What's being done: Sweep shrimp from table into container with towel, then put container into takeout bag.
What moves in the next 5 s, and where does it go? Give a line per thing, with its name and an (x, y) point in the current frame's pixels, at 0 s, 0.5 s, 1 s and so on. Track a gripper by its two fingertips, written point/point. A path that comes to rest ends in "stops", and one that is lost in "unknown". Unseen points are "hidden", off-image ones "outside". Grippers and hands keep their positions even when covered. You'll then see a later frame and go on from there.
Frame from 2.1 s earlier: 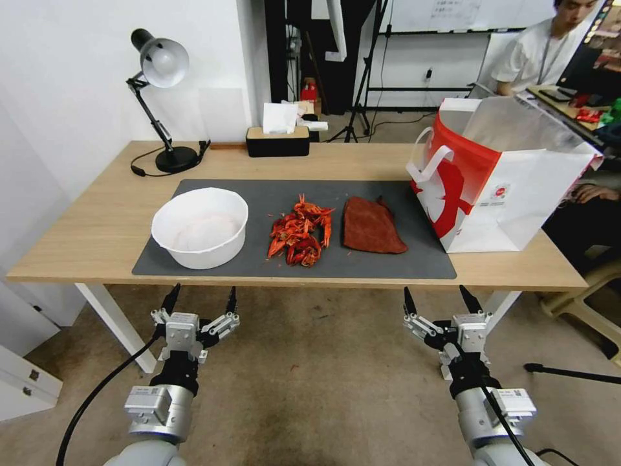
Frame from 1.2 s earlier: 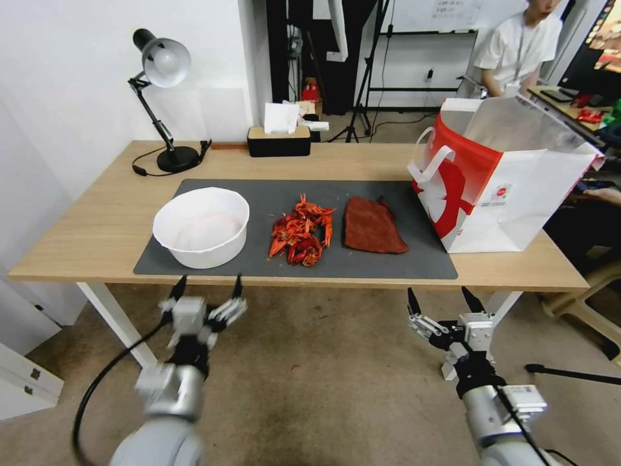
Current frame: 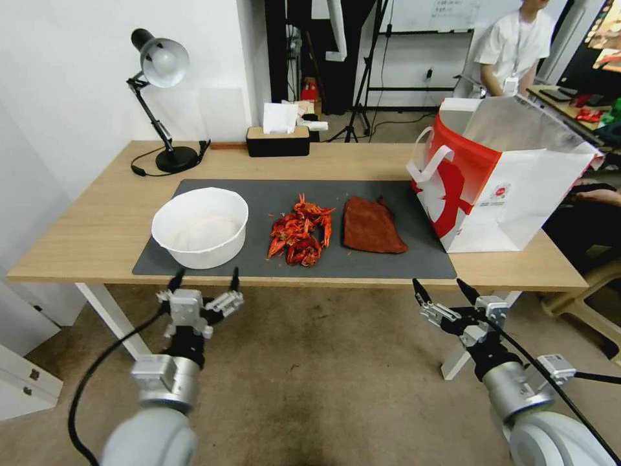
white plastic container: (200, 227) (200, 227) (200, 227) (200, 227) (201, 227) (202, 222) (200, 220) (232, 264) (278, 343) (272, 359) (277, 323)
robot's left gripper: (181, 268)/(232, 268) (178, 171)/(213, 208) (179, 225)/(174, 272) (187, 227)/(176, 270) (195, 226)/(181, 263) (193, 243)/(186, 259) (180, 255)/(180, 255) (208, 285)/(207, 285) (239, 365)/(239, 365) (223, 375)/(223, 375) (246, 334)/(246, 334)
robot's right gripper: (459, 281)/(416, 281) (459, 281)/(415, 282) (458, 283)/(414, 285) (460, 288)/(416, 289) (458, 290)/(414, 292) (460, 292)/(415, 293) (459, 293)/(415, 294) (460, 295)/(415, 296) (462, 296)/(417, 297) (462, 294)/(415, 296) (445, 282)/(401, 285)

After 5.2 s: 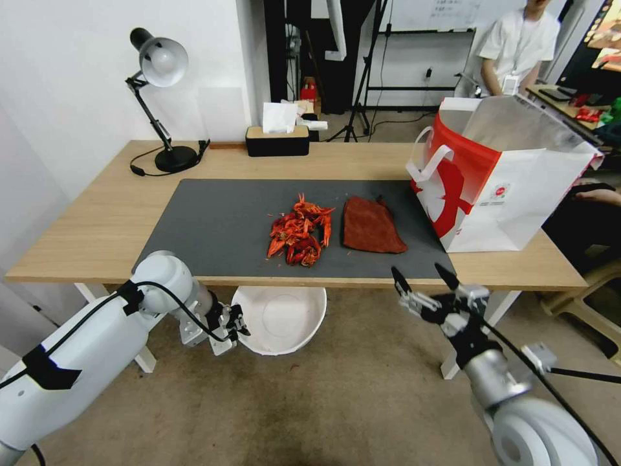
white plastic container: (278, 309) (278, 315) (277, 320) (277, 326) (277, 323) (277, 320) (277, 320) (283, 332) stops
reddish-brown towel: (372, 227) (372, 227) (372, 227) (372, 227) (369, 226) (366, 225) (353, 209) (339, 172) (333, 182) (328, 192) (325, 202)
robot's left gripper: (247, 333)/(247, 333) (248, 339)/(248, 339) (240, 342)/(240, 342) (242, 345)/(242, 345) (242, 346)/(242, 346) (244, 343)/(244, 343) (244, 341)/(244, 341) (248, 347)/(248, 348) stops
robot's right gripper: (437, 264)/(395, 268) (407, 233)/(366, 240) (392, 222)/(354, 227) (386, 212)/(349, 214) (385, 220)/(351, 221) (377, 223)/(361, 223) (358, 201)/(355, 202) (341, 167)/(339, 169) (336, 177)/(335, 180) (333, 191)/(331, 193) (330, 202)/(329, 204)

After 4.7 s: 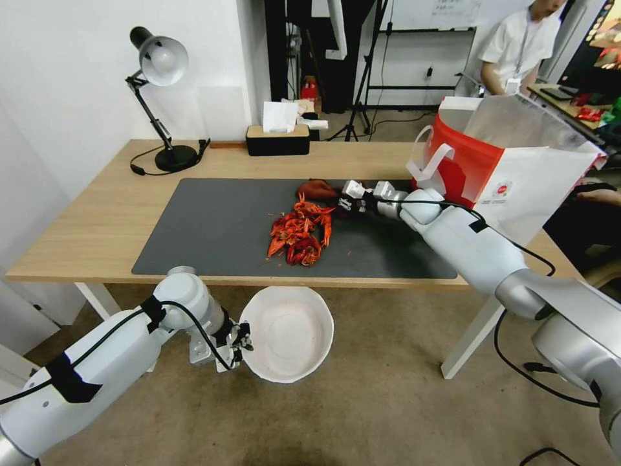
white plastic container: (286, 333) (288, 333) (286, 330) (287, 311) stops
reddish-brown towel: (326, 197) (324, 205) (324, 210) (323, 215) (328, 222) (330, 229) (329, 235) (327, 240) (325, 245) (323, 248) (324, 251)
pile of red shrimp: (301, 232) (301, 232) (300, 233) (298, 237) (299, 244) (299, 249) (298, 252) (296, 259) (294, 269) stops
robot's left gripper: (250, 348)/(250, 348) (252, 346)/(252, 346) (251, 345)/(251, 345) (255, 331)/(255, 331) (257, 330)/(257, 330) (256, 331)/(256, 331) stops
robot's right gripper: (331, 195)/(330, 197) (329, 206)/(328, 208) (327, 212)/(327, 215) (328, 218)/(327, 221) (333, 226)/(332, 229) (333, 233)/(332, 236) (332, 240)/(331, 243) (328, 245)/(327, 248) (326, 250)/(325, 253) (323, 252)/(322, 255) (324, 255)/(324, 258)

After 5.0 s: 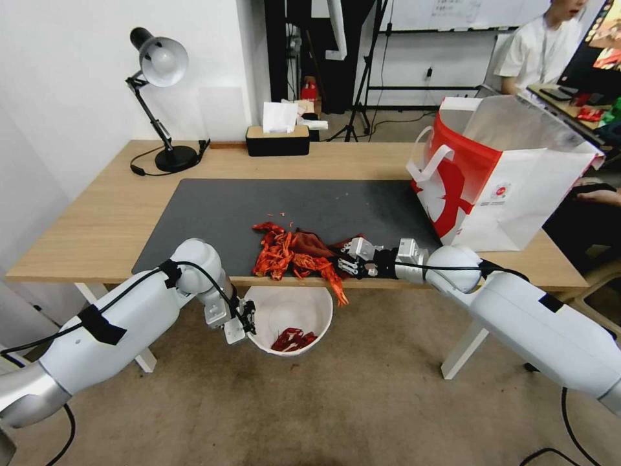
white plastic container: (287, 314) (287, 315) (288, 317) (288, 317) (287, 317) (286, 317) (285, 318) (286, 318) (286, 318) (282, 318) (275, 318)
reddish-brown towel: (324, 251) (325, 254) (326, 257) (326, 260) (328, 263) (330, 266) (333, 271) (334, 276) (331, 287) (324, 269) (313, 202)
pile of red shrimp: (294, 274) (294, 275) (291, 283) (287, 292) (285, 296) (284, 299) (284, 303) (284, 305) (283, 307) (281, 307) (277, 306)
robot's left gripper: (253, 332)/(252, 332) (252, 333)/(252, 333) (252, 334)/(252, 334) (251, 335)/(250, 335) (250, 335)/(250, 335) (249, 335)/(249, 335) (249, 337)/(248, 337) (249, 336)/(249, 336) (249, 336)/(249, 336) (247, 337)/(247, 337) (241, 337)/(241, 337)
robot's right gripper: (324, 255)/(324, 258) (325, 256)/(324, 259) (325, 258)/(324, 261) (327, 259)/(326, 262) (328, 259)/(327, 262) (331, 266)/(330, 269) (336, 269)/(335, 272) (335, 275)/(334, 279) (333, 288)/(333, 291) (325, 272)/(324, 275) (318, 192)/(316, 195)

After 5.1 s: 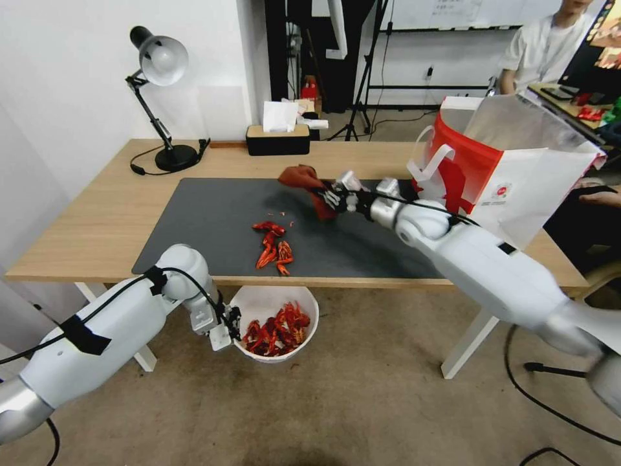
white plastic container: (274, 318) (262, 317) (255, 317) (253, 315) (253, 314) (256, 315) (261, 317) (260, 317) (260, 317) (260, 319) (261, 323)
reddish-brown towel: (310, 188) (312, 190) (293, 201) (278, 217) (273, 232) (271, 240) (268, 247) (266, 259) (267, 279) (276, 276) (297, 242)
pile of red shrimp: (276, 306) (268, 304) (265, 303) (263, 302) (262, 303) (263, 308) (267, 312) (267, 317) (264, 326) (263, 332) (263, 335)
robot's left gripper: (239, 338)/(239, 338) (227, 337)/(227, 337) (221, 339)/(221, 339) (219, 336)/(219, 336) (219, 335)/(219, 335) (223, 334)/(223, 334) (223, 335)/(223, 335) (225, 336)/(225, 336) (223, 335)/(223, 335) (223, 338)/(223, 338) (221, 341)/(221, 341)
robot's right gripper: (316, 187)/(315, 189) (317, 187)/(316, 189) (299, 205)/(297, 206) (284, 221)/(283, 223) (281, 236)/(280, 239) (278, 245)/(277, 248) (274, 248)/(274, 250) (270, 257)/(269, 259) (275, 279)/(274, 282) (276, 296)/(275, 299) (278, 290)/(278, 293)

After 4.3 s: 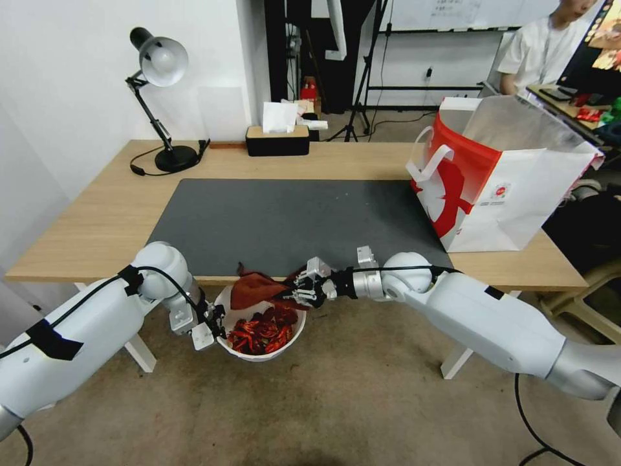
white plastic container: (260, 317) (260, 321) (261, 325) (261, 329) (263, 331) (260, 330) (258, 333) (256, 333) (267, 355) (276, 327) (283, 287)
reddish-brown towel: (267, 290) (288, 256) (310, 221) (346, 203) (367, 222) (369, 233) stops
pile of red shrimp: (263, 331) (263, 334) (264, 337) (264, 341) (265, 343) (263, 343) (261, 345) (260, 345) (272, 367) (282, 341) (291, 302)
robot's left gripper: (223, 337)/(223, 337) (222, 340)/(222, 340) (223, 343)/(223, 343) (224, 348)/(223, 348) (223, 351)/(223, 351) (223, 350)/(223, 350) (218, 355)/(218, 355) (220, 356)/(219, 356) (226, 374)/(226, 374) (248, 369)/(248, 369) (242, 324)/(241, 324)
robot's right gripper: (275, 292)/(275, 295) (277, 295)/(277, 298) (280, 261)/(279, 263) (368, 200)/(365, 201) (382, 214)/(362, 215) (381, 211)/(345, 213) (424, 238)/(382, 246) (449, 320)/(404, 320) (442, 327)/(398, 327) (439, 330)/(396, 329) (438, 333)/(395, 332)

